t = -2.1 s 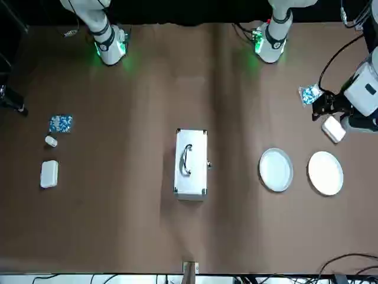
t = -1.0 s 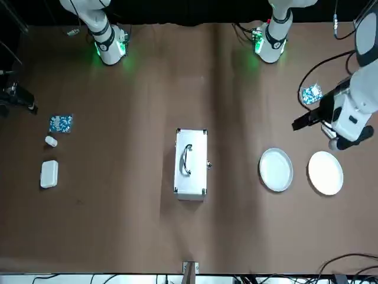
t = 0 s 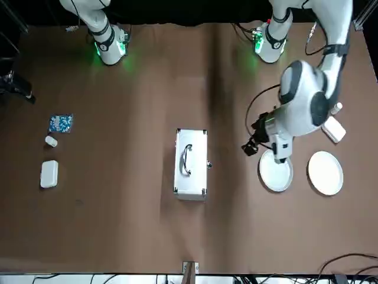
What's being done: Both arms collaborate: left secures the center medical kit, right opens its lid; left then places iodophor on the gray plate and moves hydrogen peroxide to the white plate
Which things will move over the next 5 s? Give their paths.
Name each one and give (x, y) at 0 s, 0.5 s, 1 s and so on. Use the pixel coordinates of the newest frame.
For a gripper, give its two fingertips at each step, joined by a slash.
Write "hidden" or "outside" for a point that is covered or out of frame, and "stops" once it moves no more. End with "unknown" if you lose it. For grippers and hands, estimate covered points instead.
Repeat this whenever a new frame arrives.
left gripper: (34, 102)/(3, 105) (34, 102)/(4, 104) (36, 100)/(5, 102) (40, 99)/(10, 102) (46, 99)/(17, 102) (53, 99)/(23, 103) (72, 108)/(44, 112) (104, 122)/(80, 127) (140, 130)/(119, 135) (172, 144)/(160, 148) (181, 144)/(178, 148)
right gripper: (260, 126)/(267, 143) (239, 136)/(242, 155) (229, 147)/(231, 166) (223, 152)/(224, 169) (217, 153)/(218, 169) (211, 154)/(211, 169) (208, 157)/(208, 168) (207, 160)/(207, 167) stops

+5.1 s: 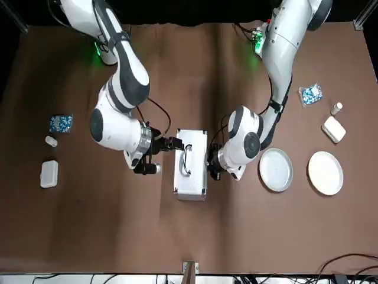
left gripper: (182, 144)/(181, 149) (184, 148)/(182, 152) (188, 152)/(187, 156) (188, 152)/(187, 156) (189, 150)/(188, 155) (190, 149)/(189, 154) (189, 149)/(188, 154) (188, 149)/(187, 154) (186, 149)/(185, 154) (182, 149)/(181, 153) (174, 148)/(173, 151)

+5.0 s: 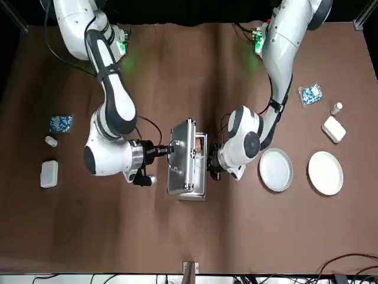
left gripper: (174, 148)/(173, 151) (168, 148)/(167, 151) (165, 148)/(164, 151) (161, 149)/(161, 153) (158, 151)/(157, 155) (161, 156)/(161, 160) (158, 159)/(158, 163) (155, 156)/(154, 160) (136, 151)/(135, 154) (107, 145)/(107, 149) (73, 136)/(72, 141)
right gripper: (207, 161)/(207, 167) (207, 161)/(207, 167) (207, 161)/(207, 167) (208, 161)/(208, 167) (208, 161)/(208, 167) (208, 159)/(208, 169) (209, 156)/(209, 171) (219, 154)/(221, 170) (217, 147)/(219, 164) (206, 139)/(208, 156) (194, 133)/(197, 150)

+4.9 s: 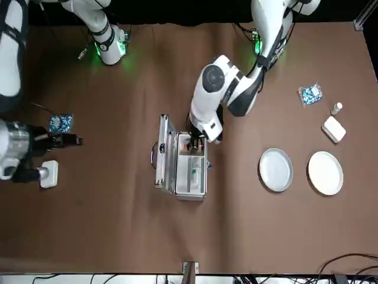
left gripper: (82, 139)/(81, 143) (49, 129)/(46, 133) (46, 125)/(30, 128) (45, 120)/(18, 124) (42, 115)/(14, 118) (40, 111)/(11, 114) (41, 110)/(13, 113) (43, 110)/(15, 113) stops
right gripper: (195, 133)/(197, 149) (193, 135)/(195, 151) (192, 137)/(193, 152) (191, 138)/(193, 153) (191, 138)/(193, 153) (191, 138)/(193, 153) (191, 139)/(193, 153) (192, 140)/(193, 153) (192, 141)/(194, 152) (192, 140)/(194, 151) (197, 143)/(198, 154)

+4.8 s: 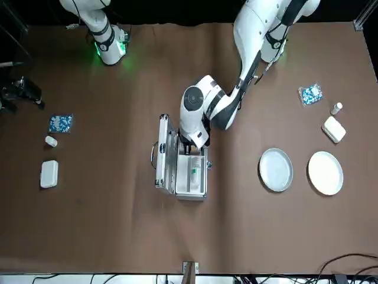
brown iodophor bottle with orange cap: (193, 145) (206, 154) (223, 165) (258, 175) (272, 170) (276, 167) (279, 167) (283, 171) (280, 169) (277, 167) (276, 167)
right gripper: (192, 140)/(194, 150) (204, 149)/(205, 160) (221, 160)/(221, 171) (256, 169)/(256, 182) (271, 164)/(270, 177) (275, 160)/(275, 173) (278, 160)/(278, 173) (282, 165)/(281, 177) (279, 162)/(278, 173) (277, 160)/(275, 171) (277, 158)/(275, 172)

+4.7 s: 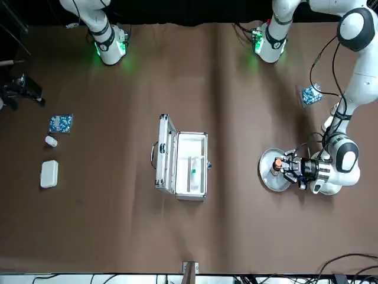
left gripper: (44, 105)/(17, 109) (40, 106)/(13, 109) (36, 107)/(8, 109) (33, 107)/(5, 110) stops
right gripper: (276, 160)/(275, 170) (277, 157)/(276, 173) (279, 155)/(277, 176) (273, 151)/(268, 174) (251, 143)/(241, 163) (233, 148)/(234, 163) (215, 153)/(226, 163) (206, 156)/(221, 163) (198, 160)/(214, 165) (193, 163)/(209, 167) (189, 166)/(205, 168)

